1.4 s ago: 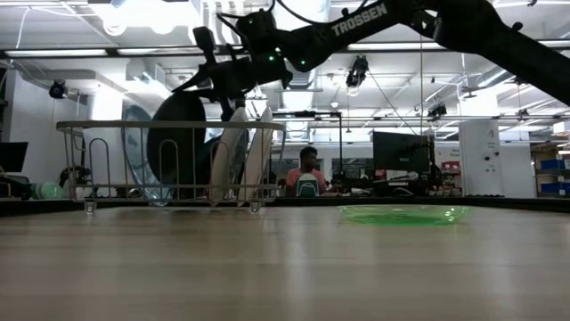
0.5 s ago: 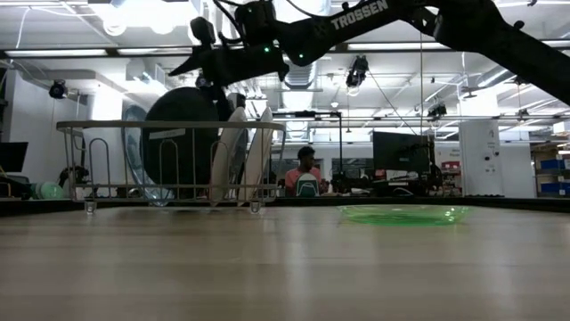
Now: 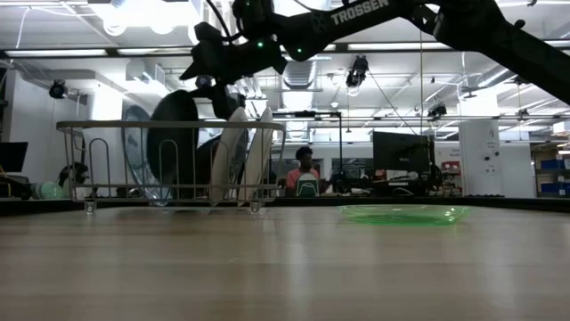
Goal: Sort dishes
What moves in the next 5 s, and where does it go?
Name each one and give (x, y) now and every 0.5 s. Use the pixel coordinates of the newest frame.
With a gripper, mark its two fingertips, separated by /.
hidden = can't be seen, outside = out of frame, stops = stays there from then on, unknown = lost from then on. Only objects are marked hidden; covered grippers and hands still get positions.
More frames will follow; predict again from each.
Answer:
dark green plate: (173, 143) (164, 147) (155, 151) (150, 153) stops
robot's left gripper: outside outside outside outside (158, 12)/(158, 12) (191, 67)/(191, 67) (195, 115)/(196, 115) (204, 133)/(207, 136) (204, 142)/(209, 147) (198, 142)/(203, 147) (199, 145)/(205, 150)
robot's right gripper: (185, 92)/(182, 78) (188, 95)/(184, 69) (191, 95)/(186, 66) (203, 78)/(201, 51) (249, 73)/(256, 67) (278, 78)/(280, 79) (307, 85)/(307, 85) (320, 85)/(320, 85) (318, 90)/(319, 89) (281, 90)/(281, 93) (261, 135)/(261, 135)

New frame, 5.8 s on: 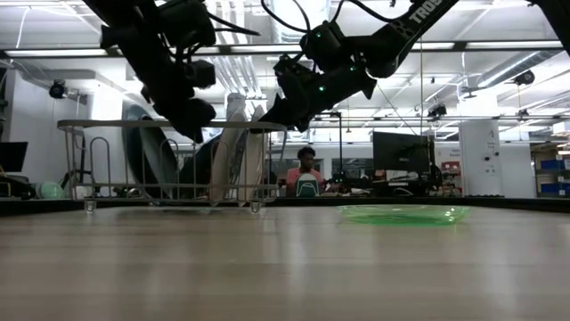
robot's left gripper: (194, 135)/(201, 141) (201, 140)/(205, 150) (220, 134)/(222, 144) (199, 132)/(199, 145) (200, 131)/(203, 142) (207, 134)/(211, 138) (213, 134)/(217, 140) (207, 137)/(210, 142) (207, 148)/(212, 156) (205, 127)/(210, 133) (198, 146)/(203, 156)

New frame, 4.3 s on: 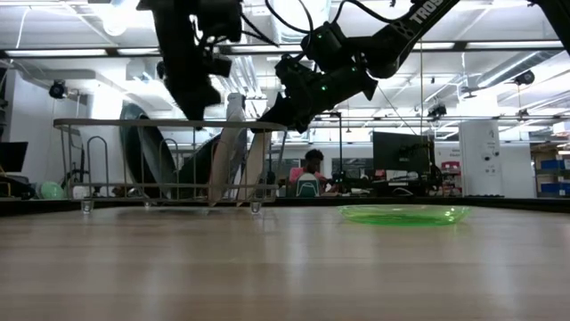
dark green plate: (147, 152) (148, 151) (149, 151) (150, 151) (150, 150) (149, 151) (147, 151) (141, 150) (134, 149) stops
dark teal plate: (204, 164) (205, 163) (205, 163) (206, 162) (206, 162) (205, 162) (203, 161) (198, 160) (192, 159) stops
clear blue plate: (143, 153) (144, 153) (145, 153) (146, 152) (147, 152) (146, 153) (144, 153) (137, 152) (130, 151) stops
robot's left gripper: (191, 120)/(198, 130) (199, 149)/(203, 158) (192, 122)/(199, 134) (208, 124)/(209, 132) (226, 111)/(227, 111) (225, 128)/(225, 129) (227, 154)/(227, 154) (212, 120)/(212, 120) (202, 111)/(202, 111) (212, 121)/(211, 121) (208, 154)/(208, 154)

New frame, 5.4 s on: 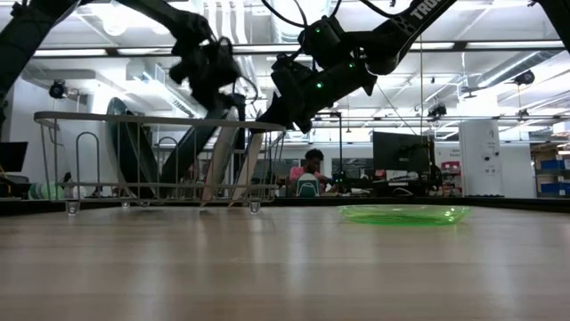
dark green plate: (134, 149) (134, 149) (134, 149) (134, 149) (134, 149) (133, 149) (131, 149) (129, 150) (127, 150) (123, 151) (122, 152)
dark teal plate: (192, 152) (192, 152) (192, 152) (192, 152) (192, 152) (191, 152) (189, 152) (187, 152) (184, 153) (180, 154) (179, 154)
wire dish rack: (159, 162) (159, 162) (159, 162) (159, 162) (159, 162) (158, 162) (156, 162) (153, 162) (149, 163) (144, 164) (142, 164)
pale pink plate: (219, 156) (219, 156) (219, 156) (219, 156) (219, 156) (219, 156) (217, 156) (216, 156) (213, 156) (207, 157) (205, 157)
cream plate: (247, 157) (247, 157) (247, 157) (247, 157) (247, 157) (246, 157) (245, 157) (243, 156) (240, 156) (234, 155) (232, 155)
robot's right gripper: (254, 151)/(254, 151) (254, 149)/(254, 149) (256, 132)/(256, 132) (232, 102)/(238, 112) (222, 94)/(238, 117) (205, 103)/(223, 125) (200, 105)/(218, 126) (198, 108)/(216, 128) (192, 119)/(210, 137) (187, 104)/(203, 120) (215, 105)/(224, 109)

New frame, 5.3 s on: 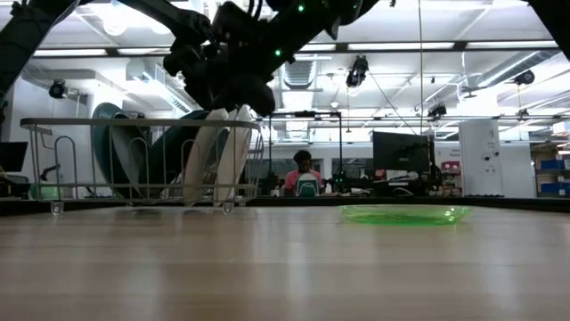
robot's right gripper: (212, 106)/(212, 94) (202, 103)/(199, 85) (193, 120)/(189, 99) (190, 122)/(185, 101) (200, 124)/(193, 104) (199, 124)/(191, 104) (200, 124)/(192, 104) (189, 112)/(183, 93) (164, 61)/(163, 46) (161, 70)/(158, 56) (194, 114)/(187, 102)

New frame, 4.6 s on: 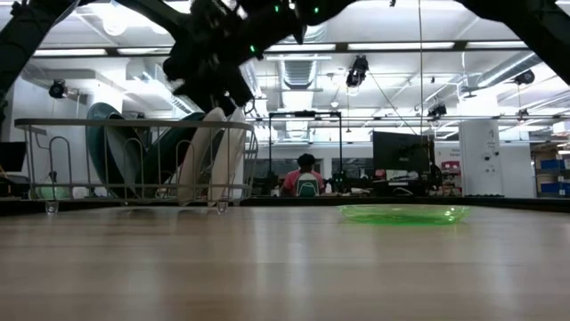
robot's left gripper: (214, 116)/(214, 116) (215, 116)/(215, 116) (215, 116)/(215, 116) (208, 109)/(208, 109) (201, 139)/(201, 139) (187, 139)/(187, 139) (210, 151)/(210, 151) (191, 142)/(191, 142) (194, 138)/(194, 138) stops
robot's right gripper: (173, 85)/(168, 72) (197, 118)/(190, 105) (197, 130)/(189, 115) (222, 126)/(218, 119) (224, 132)/(223, 130) (226, 141)/(226, 141) (223, 141)/(223, 141) (224, 142)/(224, 142) (220, 126)/(220, 126) (205, 101)/(213, 109) (186, 97)/(203, 115)

